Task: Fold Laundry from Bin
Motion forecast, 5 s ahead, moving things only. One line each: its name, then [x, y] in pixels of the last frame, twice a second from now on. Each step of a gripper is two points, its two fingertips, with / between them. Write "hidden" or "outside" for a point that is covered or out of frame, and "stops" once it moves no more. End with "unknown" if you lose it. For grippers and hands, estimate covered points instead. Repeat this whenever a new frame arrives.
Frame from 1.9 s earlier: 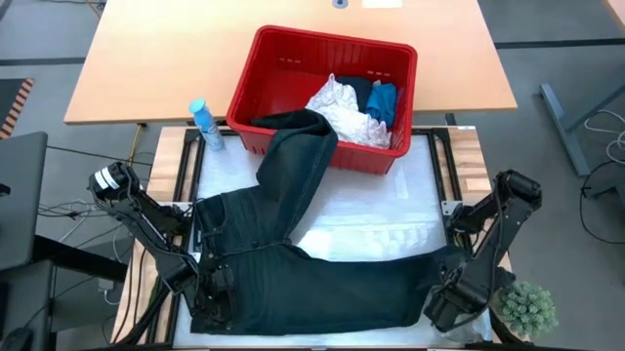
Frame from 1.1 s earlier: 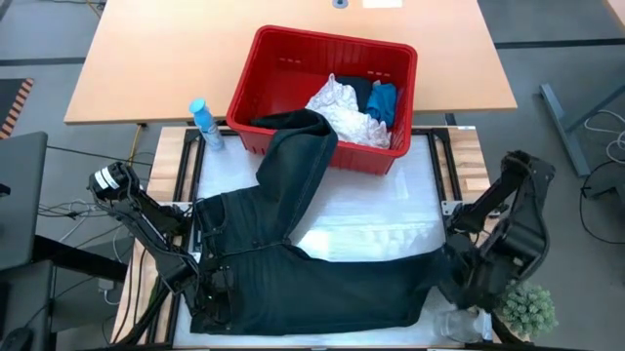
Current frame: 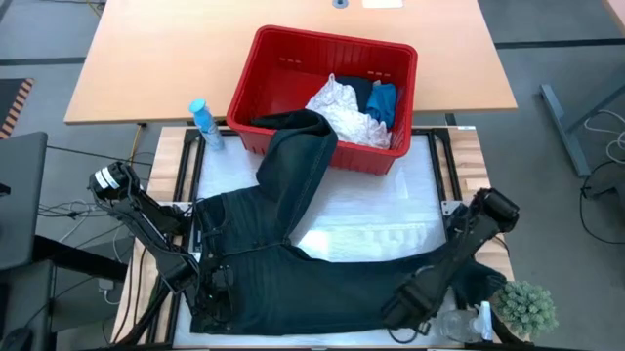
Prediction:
robot's left gripper: [220, 294]/[220, 294] [215, 291]/[215, 291] [230, 271]/[230, 271] [269, 265]/[269, 265] [276, 281]/[276, 281] [270, 283]/[270, 283] stops
robot's right gripper: [437, 302]/[440, 296] [431, 316]/[433, 309] [344, 272]/[346, 266] [321, 269]/[322, 264] [337, 272]/[339, 267] [356, 283]/[358, 278] [338, 252]/[340, 247] [297, 254]/[300, 247] [293, 245]/[296, 237] [295, 250]/[298, 243] [299, 246]/[300, 245]

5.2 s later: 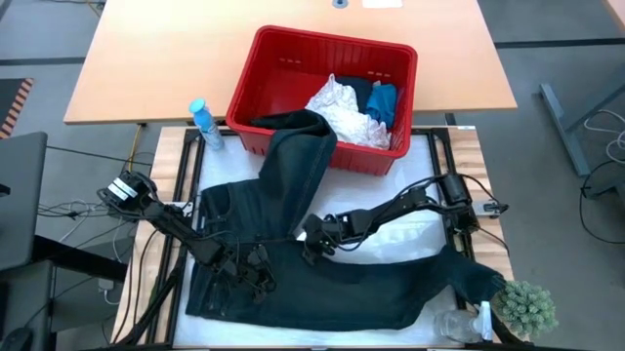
robot's left gripper: [270, 278]/[270, 278] [269, 278]/[269, 278] [270, 275]/[270, 275] [270, 269]/[273, 276] [269, 253]/[274, 263] [265, 217]/[272, 225] [258, 216]/[267, 225] [240, 217]/[250, 223] stops
robot's right gripper: [308, 244]/[308, 244] [307, 235]/[308, 233] [322, 227]/[323, 225] [342, 213]/[344, 211] [337, 202]/[345, 194] [328, 166]/[338, 162] [313, 158]/[324, 154] [318, 156]/[319, 156] [332, 173]/[332, 173] [348, 218]/[348, 218] [354, 245]/[354, 244]

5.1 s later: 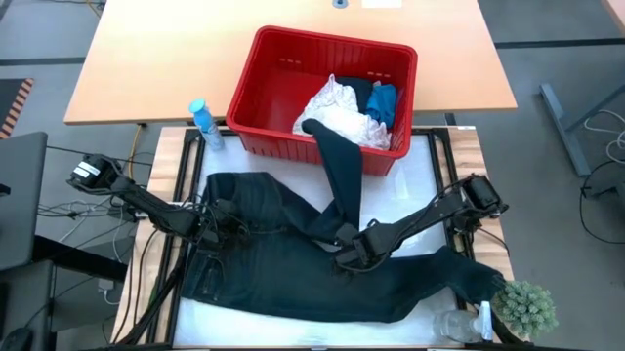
red plastic laundry bin: [323, 99] [323, 99] [323, 99] [323, 99] [326, 93] [326, 90] stops
robot's right gripper: [355, 251]/[356, 251] [379, 268]/[382, 263] [394, 197]/[397, 192] [383, 189]/[385, 184] [369, 149]/[372, 145] [375, 129]/[379, 126] [336, 137]/[342, 130] [328, 144]/[337, 132] [342, 129]/[343, 129] [334, 138]/[343, 129] [333, 143]/[341, 134]

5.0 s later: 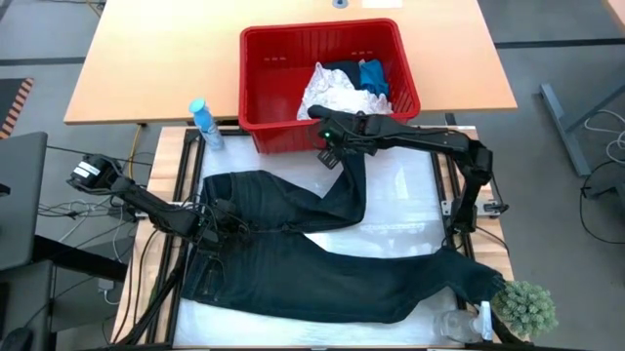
robot's right gripper: [333, 143]/[342, 134] [344, 139]/[345, 139] [367, 168]/[367, 168] [395, 195]/[396, 195] [416, 181]/[417, 181] [437, 158]/[438, 159] [442, 158]/[447, 158] [425, 159]/[440, 155] [410, 157]/[422, 149] [411, 161]/[419, 153] [425, 155]/[426, 155]

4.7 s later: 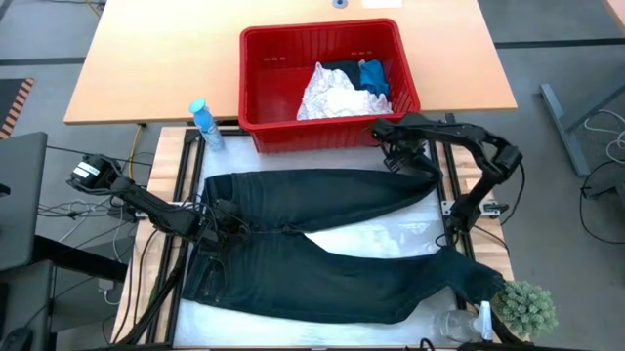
robot's left gripper: [238, 220]/[248, 225] [238, 220]/[248, 225] [241, 222]/[250, 227] [238, 224]/[248, 227] [244, 224]/[253, 224] [251, 185]/[258, 189] [241, 161]/[250, 170] [240, 174]/[247, 183] [225, 176]/[231, 186] [227, 189]/[230, 196] [223, 192]/[223, 193]
robot's right gripper: [414, 157]/[416, 156] [438, 157]/[439, 157] [453, 161]/[454, 161] [457, 170]/[466, 170] [447, 156]/[457, 153] [419, 155]/[427, 150] [414, 160]/[421, 154] [414, 160]/[421, 154] [413, 161]/[420, 155] [405, 180]/[406, 172] [415, 185]/[415, 177]

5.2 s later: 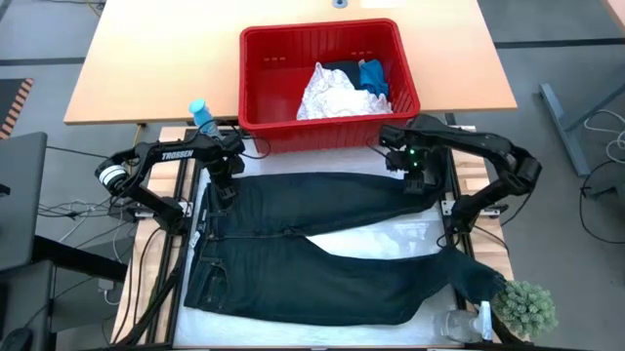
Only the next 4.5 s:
dark blue jeans: [326, 250] [326, 249] [325, 246] [322, 239] [320, 229] [319, 229] [320, 237] [321, 248] [323, 255] [324, 258]
robot's left gripper: [222, 192]/[222, 193] [221, 191]/[221, 192] [220, 183]/[220, 183] [216, 170]/[216, 170] [214, 155]/[214, 155] [216, 156]/[216, 156] [209, 167]/[209, 167] [208, 179]/[208, 179] [206, 196]/[206, 196] [204, 218]/[204, 218]
robot's right gripper: [416, 184]/[416, 176] [417, 189]/[417, 181] [414, 186]/[414, 185] [407, 166]/[407, 165] [421, 151]/[422, 150] [418, 177]/[419, 176] [423, 219]/[423, 219] [430, 251]/[430, 251] [435, 282]/[435, 281] [430, 299]/[430, 298]

